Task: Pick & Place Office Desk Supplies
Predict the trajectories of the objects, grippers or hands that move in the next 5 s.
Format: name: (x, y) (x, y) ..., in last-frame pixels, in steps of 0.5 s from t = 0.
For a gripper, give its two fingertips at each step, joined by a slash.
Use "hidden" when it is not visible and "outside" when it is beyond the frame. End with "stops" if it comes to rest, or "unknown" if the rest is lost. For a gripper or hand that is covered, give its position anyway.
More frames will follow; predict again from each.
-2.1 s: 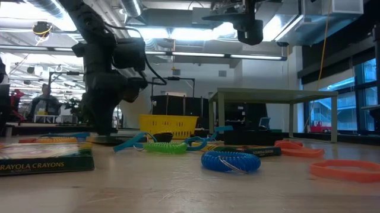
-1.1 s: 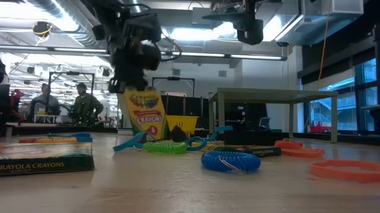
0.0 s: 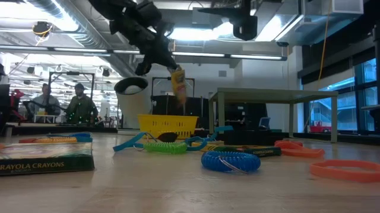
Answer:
Crayola crayon box: (179, 88) (180, 99) (181, 104) (184, 107) (187, 113) (185, 116) (183, 121) (181, 127) (180, 130) stops
yellow plastic basket: (168, 127) (168, 127) (168, 127) (168, 127) (170, 127) (176, 127) stops
robot's left gripper: (171, 69)/(171, 69) (170, 80)/(170, 80) (172, 85)/(172, 85) (174, 85)/(174, 85) (174, 94)/(174, 94) (167, 99)/(167, 99) (162, 103)/(165, 100) (164, 89)/(168, 82) (99, 95)/(102, 94) (77, 119)/(84, 122) (91, 124)/(99, 125)
robot's right gripper: outside/(198, 10) outside/(196, 12) outside/(196, 12) outside/(196, 11) outside/(196, 10) outside/(195, 8) outside/(196, 7) outside/(196, 6) outside/(196, 6) outside/(195, 6) outside

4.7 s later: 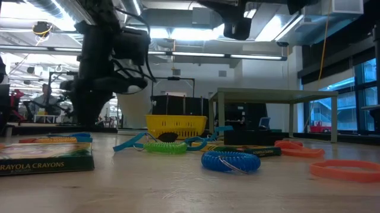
blue coil keychain: (76, 135) (76, 135) (77, 135) (79, 134) (81, 126) (82, 91) (27, 47) hidden hidden hidden hidden
robot's left gripper: (87, 124)/(95, 125) (90, 123)/(98, 125) (82, 135)/(90, 138) (72, 148)/(72, 148) (81, 130)/(81, 130) (81, 81)/(81, 81) (26, 37)/(26, 37) outside outside outside outside
robot's right gripper: outside/(198, 1) outside outside outside outside outside outside stops

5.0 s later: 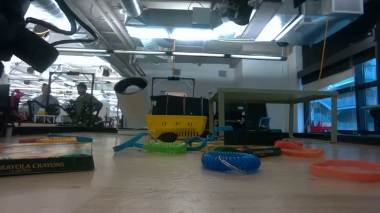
robot's left gripper: outside (27, 70)/(30, 59) (74, 94)/(60, 88) (56, 130)/(29, 128) (45, 153)/(24, 155) (30, 157)/(30, 157) (50, 108)/(50, 108) (35, 35)/(35, 35) outside outside outside

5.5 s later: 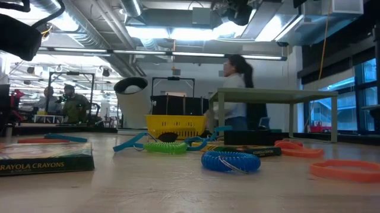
teal rubber band: (65, 138) (65, 138) (65, 138) (65, 138) (65, 138) (65, 138) (66, 138) (68, 136) (104, 97) hidden hidden
robot's left gripper: outside outside (80, 60)/(80, 47) (95, 109)/(93, 105) (79, 126)/(70, 122) (87, 134)/(77, 131) (70, 155)/(61, 156) (68, 155)/(68, 155) (124, 97)/(124, 97) (150, 29)/(150, 29) outside

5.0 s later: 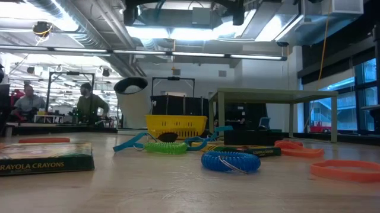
robot's left gripper: outside outside outside outside outside outside outside (140, 45)/(139, 37) (136, 70)/(136, 64) (133, 69)/(133, 63) (131, 68)/(130, 63)
robot's right gripper: outside outside/(200, 6) outside/(198, 14) outside/(197, 11) outside outside outside outside outside outside outside

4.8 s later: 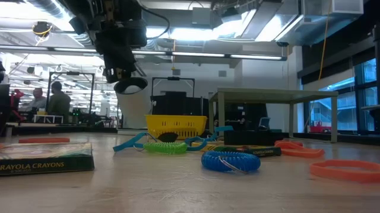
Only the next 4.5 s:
robot's left gripper: (132, 67)/(132, 62) (122, 73)/(122, 68) (123, 73)/(122, 68) (121, 74)/(120, 69) (122, 51)/(121, 45) (115, 54)/(114, 49) stops
robot's right gripper: outside outside outside outside (338, 81)/(343, 85) (319, 108)/(317, 112) (311, 128)/(303, 130) (312, 127)/(297, 129) (318, 157)/(300, 154) (310, 161)/(309, 161)

